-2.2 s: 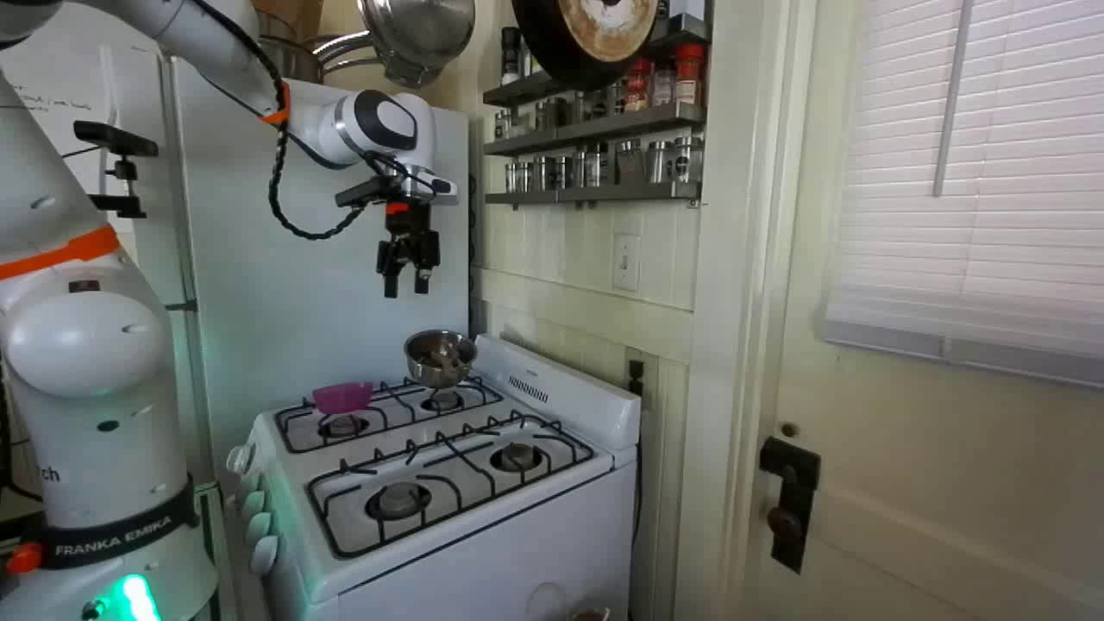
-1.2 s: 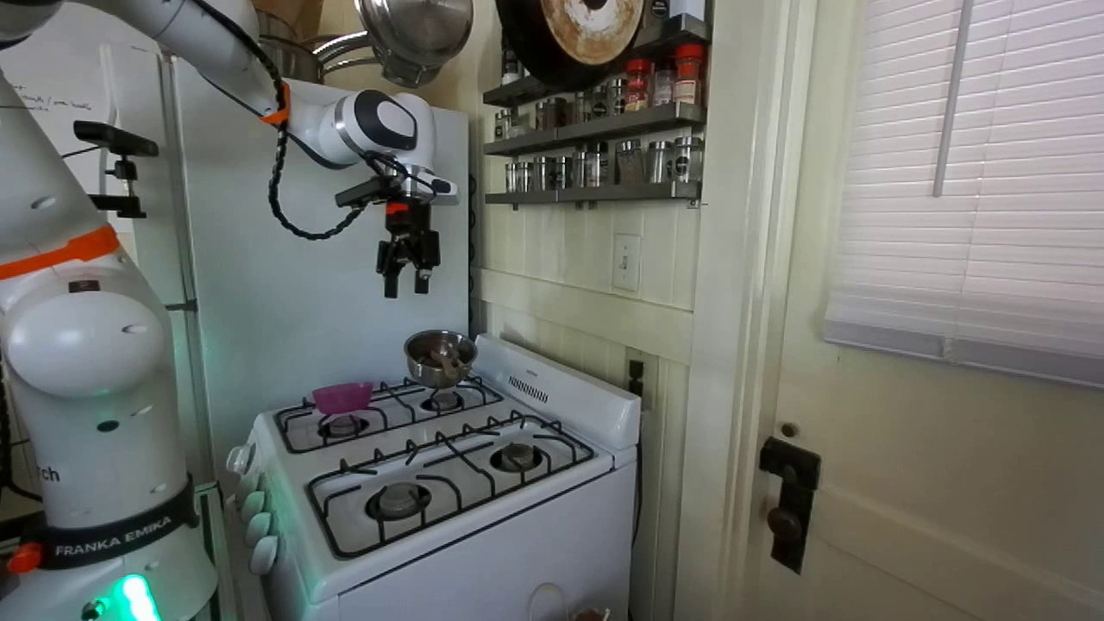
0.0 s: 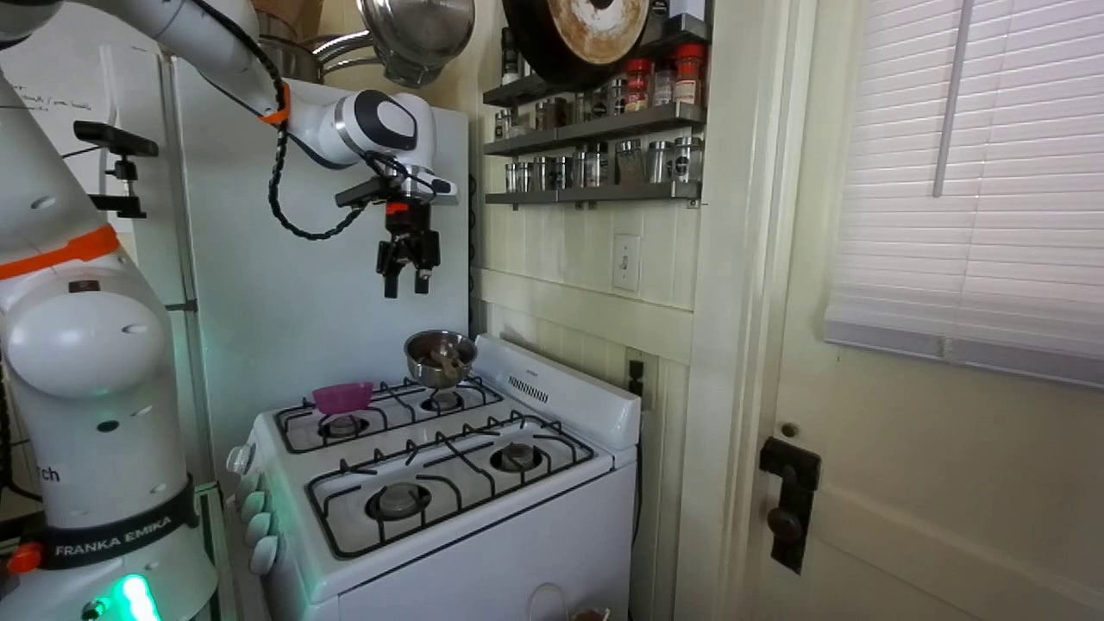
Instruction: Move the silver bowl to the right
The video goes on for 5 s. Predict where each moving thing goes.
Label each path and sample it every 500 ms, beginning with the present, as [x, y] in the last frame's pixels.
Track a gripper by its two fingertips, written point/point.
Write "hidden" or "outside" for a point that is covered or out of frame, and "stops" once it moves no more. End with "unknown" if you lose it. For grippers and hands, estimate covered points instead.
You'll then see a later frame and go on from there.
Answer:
gripper: [423, 294]/[394, 298] [423, 294]/[394, 298] [423, 294]/[394, 298] [423, 294]/[394, 298] [423, 294]/[394, 298] [423, 294]/[394, 298] [424, 293]/[395, 298] [451, 282]/[422, 286] [474, 275]/[446, 279] stops

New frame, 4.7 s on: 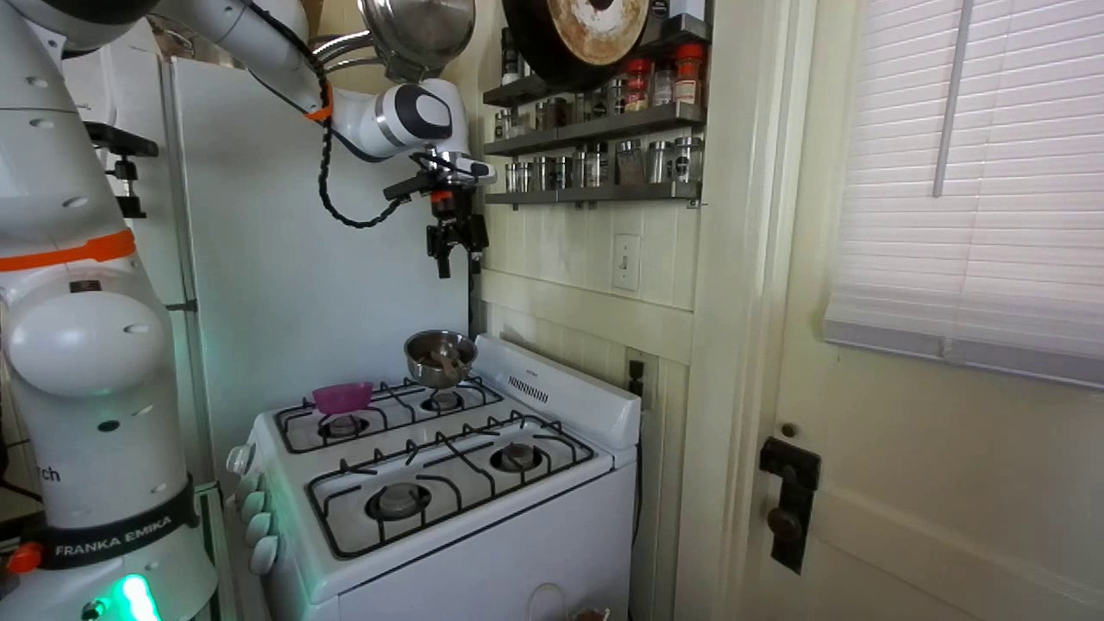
gripper: [476, 274]/[448, 279] [476, 274]/[448, 279] [479, 273]/[452, 275] [526, 262]/[500, 258] [514, 267]/[484, 260] [469, 297]/[441, 282] [471, 321]/[446, 304] [466, 341]/[439, 325] [473, 353]/[447, 337] [471, 344]/[444, 330] [470, 357]/[444, 342]

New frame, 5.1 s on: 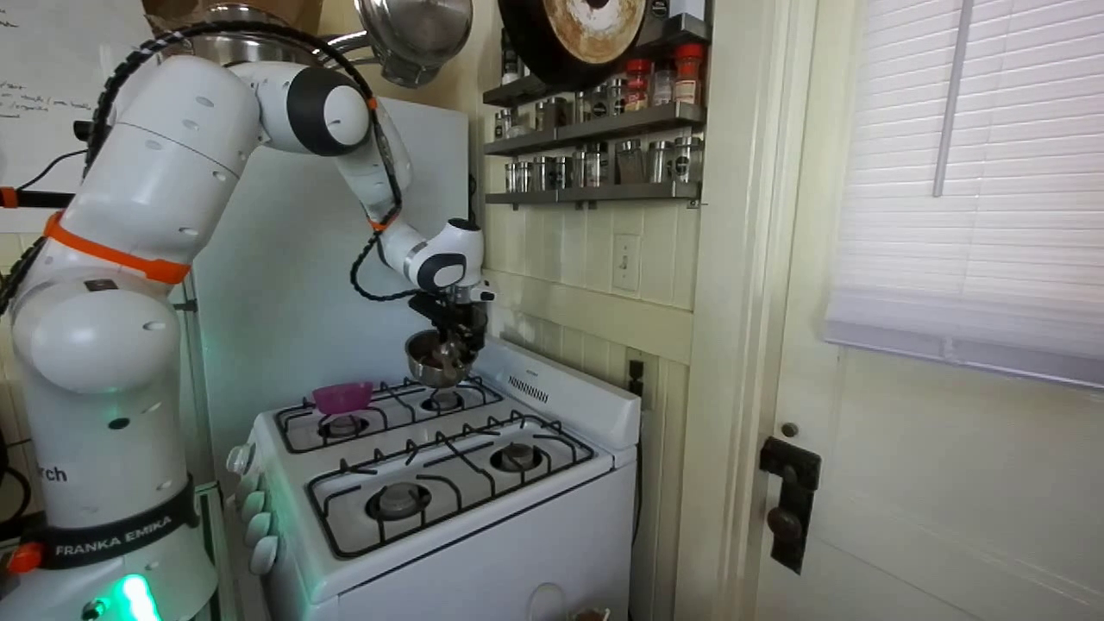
gripper: [470, 358]/[445, 344] [468, 354]/[443, 339] [457, 357]/[434, 340] [455, 367]/[435, 347] [457, 361]/[437, 340] [478, 343]/[459, 322] [482, 369]/[465, 345] [469, 388]/[453, 362] [467, 384]/[457, 365] [465, 380]/[462, 375] [466, 375]/[463, 371]

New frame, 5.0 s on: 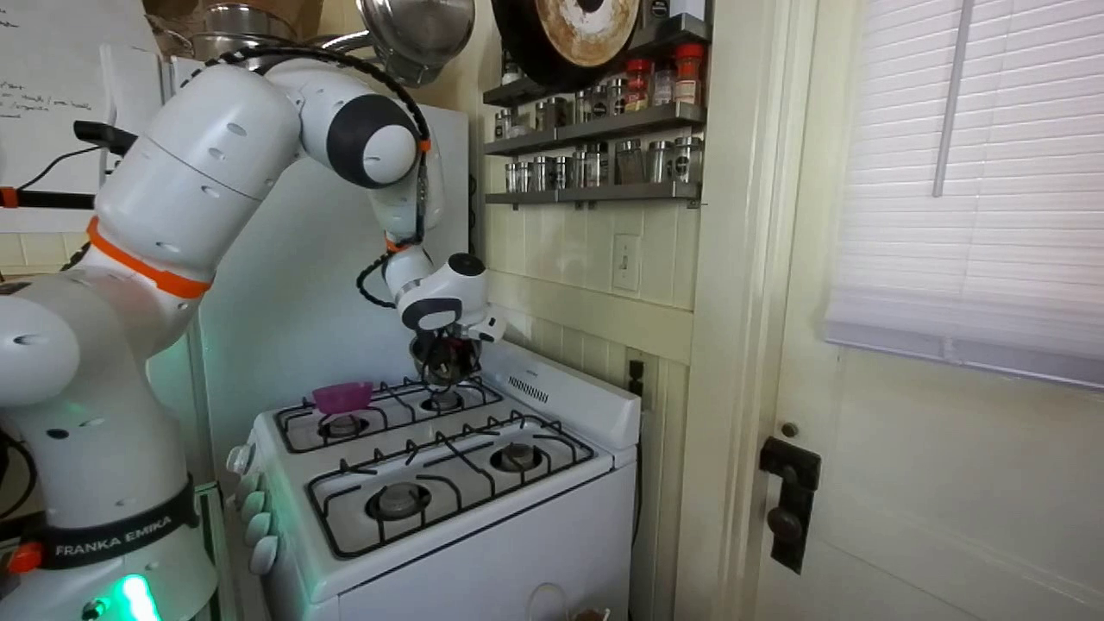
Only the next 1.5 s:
gripper: [466, 375]/[463, 371] [476, 362]/[473, 358] [483, 351]/[480, 348] [471, 362]/[469, 359]

